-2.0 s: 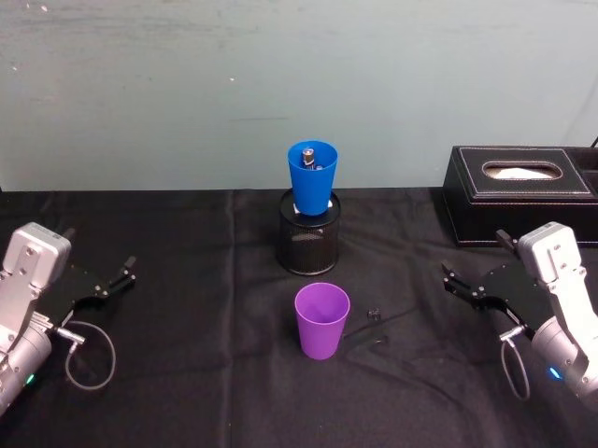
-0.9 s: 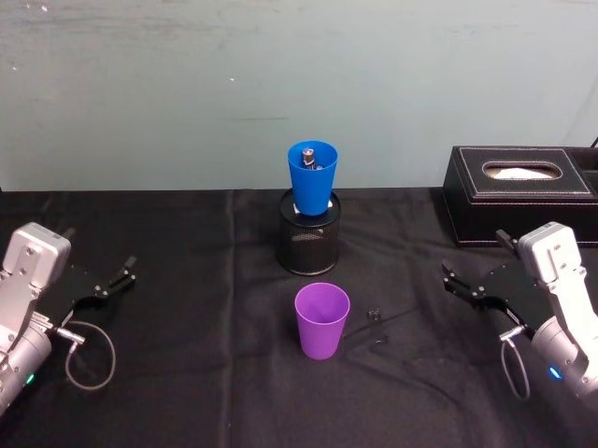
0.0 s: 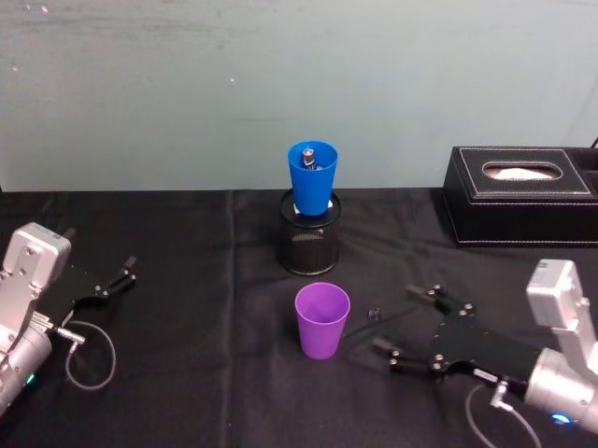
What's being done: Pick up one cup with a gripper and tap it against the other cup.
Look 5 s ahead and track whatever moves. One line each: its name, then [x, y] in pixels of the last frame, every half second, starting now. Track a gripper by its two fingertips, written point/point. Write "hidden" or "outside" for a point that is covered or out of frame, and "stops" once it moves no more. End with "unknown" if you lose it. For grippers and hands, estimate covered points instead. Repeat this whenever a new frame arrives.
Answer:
purple plastic cup: [321, 319] [321, 319] [319, 319] [316, 316] [318, 316] [319, 315] [319, 305] [318, 281] [317, 239] stops
robot's right gripper: [374, 347]/[404, 295] [336, 352]/[364, 303] [313, 345]/[341, 299] [303, 337]/[332, 293] [301, 327]/[332, 284] [298, 320]/[329, 280] [301, 316]/[325, 283] [300, 270]/[324, 238] [297, 235]/[321, 202] stops

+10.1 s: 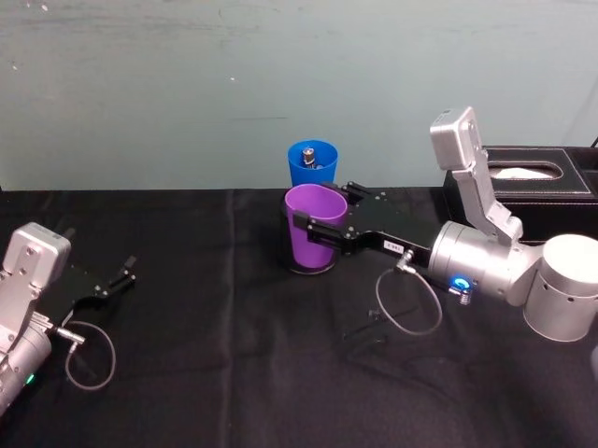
purple plastic cup: [315, 224] [320, 208] [321, 196] [318, 187] [308, 183] [299, 186] [294, 185] [303, 178] [306, 174] stops
blue plastic cup: [312, 176] [312, 176] [308, 175] [300, 171] [301, 173] [306, 175] [306, 174] [306, 170] stops
robot's right gripper: [296, 217]/[321, 190] [300, 196]/[327, 173] [306, 184]/[333, 163] [299, 176]/[327, 155] [286, 174]/[313, 151] [277, 180]/[303, 157] [275, 176]/[302, 152] [286, 168]/[313, 144] stops

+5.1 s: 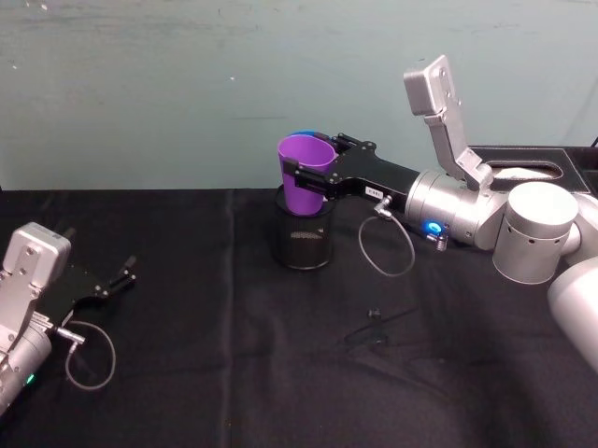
purple plastic cup: [306, 174] [306, 174] [306, 174] [306, 174] [306, 174] [306, 174] [306, 174] [306, 180] [312, 210] [321, 267] [322, 288]
robot's right gripper: [286, 165]/[313, 141] [286, 165]/[313, 141] [286, 165]/[313, 141] [286, 165]/[313, 142] [286, 165]/[313, 142] [286, 165]/[313, 142] [286, 165]/[313, 142] [285, 170]/[311, 146] [294, 206]/[320, 177] [304, 286]/[329, 251] [311, 320]/[337, 287]

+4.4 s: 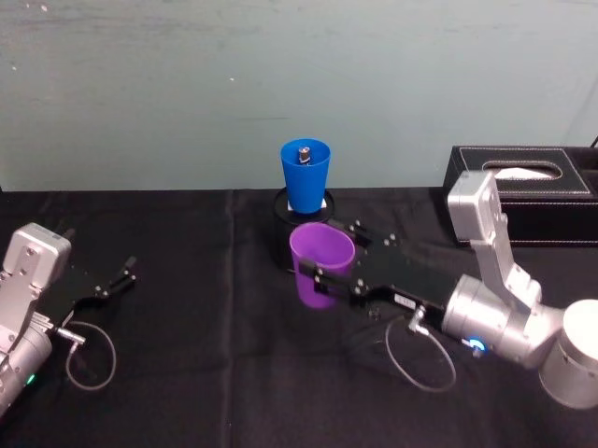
purple plastic cup: [320, 263] [321, 284] [322, 304] [323, 320] [324, 323] [325, 329] stops
robot's right gripper: [302, 269]/[328, 235] [311, 318]/[336, 285] [307, 322]/[333, 290] [305, 321]/[331, 289] [301, 329]/[336, 285] [301, 315]/[337, 270] [358, 258]/[406, 225] [409, 277]/[465, 256] [413, 282]/[469, 262] stops

